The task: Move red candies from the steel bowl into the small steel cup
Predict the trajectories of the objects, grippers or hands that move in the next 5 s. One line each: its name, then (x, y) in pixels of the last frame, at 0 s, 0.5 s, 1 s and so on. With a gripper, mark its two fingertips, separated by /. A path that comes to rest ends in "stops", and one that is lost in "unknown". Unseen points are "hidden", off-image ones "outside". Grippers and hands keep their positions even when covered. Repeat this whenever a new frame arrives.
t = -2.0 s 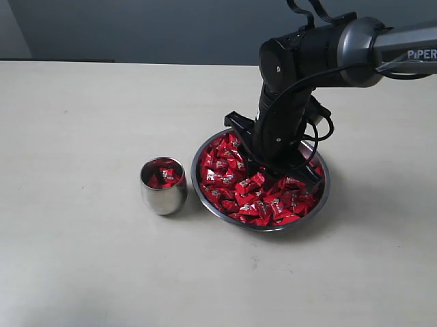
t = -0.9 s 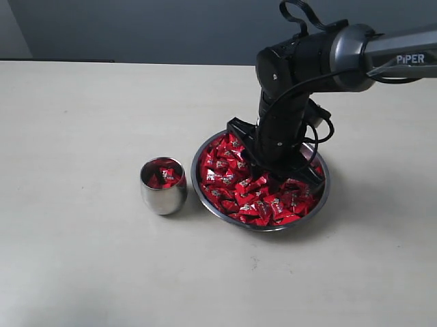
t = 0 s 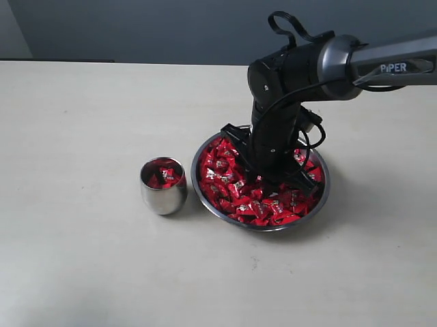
red wrapped candy: (255, 187) (257, 189) (257, 190) (258, 190) (259, 191) (259, 190) (253, 172) (236, 142) (197, 119) (186, 135) (166, 157)
robot's right gripper: (247, 185)/(264, 198) (247, 189)/(265, 201) (251, 191)/(268, 204) (253, 192)/(270, 205) (257, 195)/(267, 203) (260, 195)/(268, 201) (254, 168)/(262, 174) (236, 145)/(245, 151) (189, 112)/(200, 116) (162, 138)/(173, 137) (142, 153)/(153, 149)

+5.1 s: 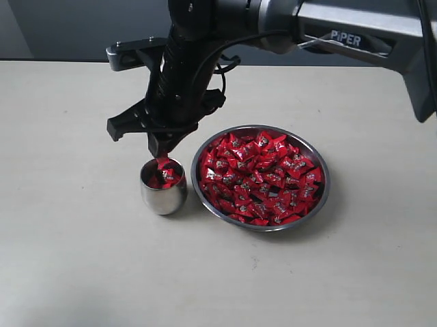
red wrapped candy: (163, 161) (159, 172) (154, 177) stops
robot's right gripper: (145, 157)/(156, 154) (141, 165)/(151, 161) (136, 165)/(155, 159) (168, 108)/(187, 101) (295, 134)/(314, 130) (299, 142)/(318, 138) (278, 152)/(295, 148) (258, 164)/(274, 161) (257, 154)/(274, 154) (256, 158)/(273, 162) (253, 175)/(269, 182)

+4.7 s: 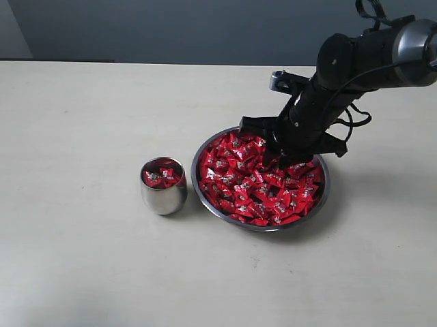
red wrapped candy: (266, 162) (262, 164) (264, 160) (264, 160) (264, 162) (263, 165) (263, 166) (263, 167) (262, 168) (262, 166) (263, 147)
robot's right gripper: (259, 163)/(277, 167) (248, 166)/(263, 175) (258, 151)/(273, 161) (255, 144)/(268, 155) (255, 156)/(268, 166) (255, 162)/(268, 173) (255, 162)/(268, 173) (254, 162)/(268, 173) (253, 166)/(266, 176) (255, 166)/(263, 172) (259, 147)/(267, 152)

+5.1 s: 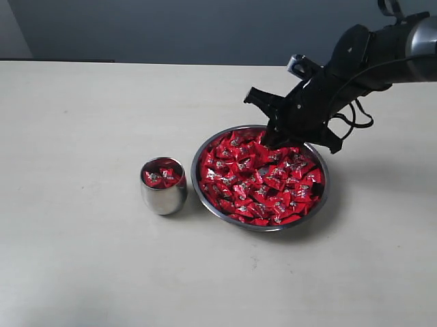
red wrapped candy: (264, 142) (240, 114) (193, 146) (164, 168) (164, 174) stops
robot's right gripper: (260, 141)/(268, 146) (227, 105)/(237, 107) (149, 127)/(160, 126) (148, 156)/(158, 153) (150, 171)/(160, 166) (145, 172)/(165, 163) (174, 114)/(194, 107) (266, 120)/(285, 115) (295, 168)/(311, 167) (284, 171)/(296, 172) (295, 180)/(309, 184)

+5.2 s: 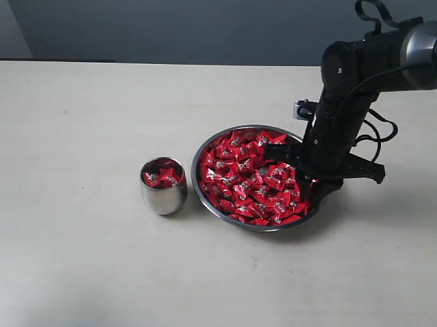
robot's right gripper: (297, 199)/(311, 202) (294, 180)/(307, 182) (286, 182)/(309, 185) (280, 177)/(310, 182) (279, 175)/(309, 179) (280, 177)/(311, 181) (280, 185)/(310, 189) (281, 187)/(311, 191) (281, 188)/(311, 191) (281, 188)/(311, 191) (276, 195)/(305, 197)

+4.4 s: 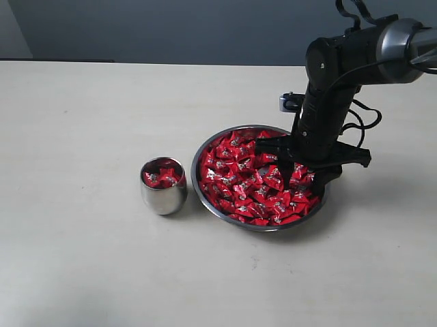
robot's right gripper: (281, 188)/(311, 191) (279, 192)/(309, 195) (272, 195)/(302, 197) (281, 196)/(293, 197) (283, 177)/(295, 178) (282, 161)/(294, 162) (278, 175)/(290, 174) (273, 183)/(294, 181) (274, 180)/(292, 179) (271, 174)/(288, 173) (273, 182)/(290, 180)

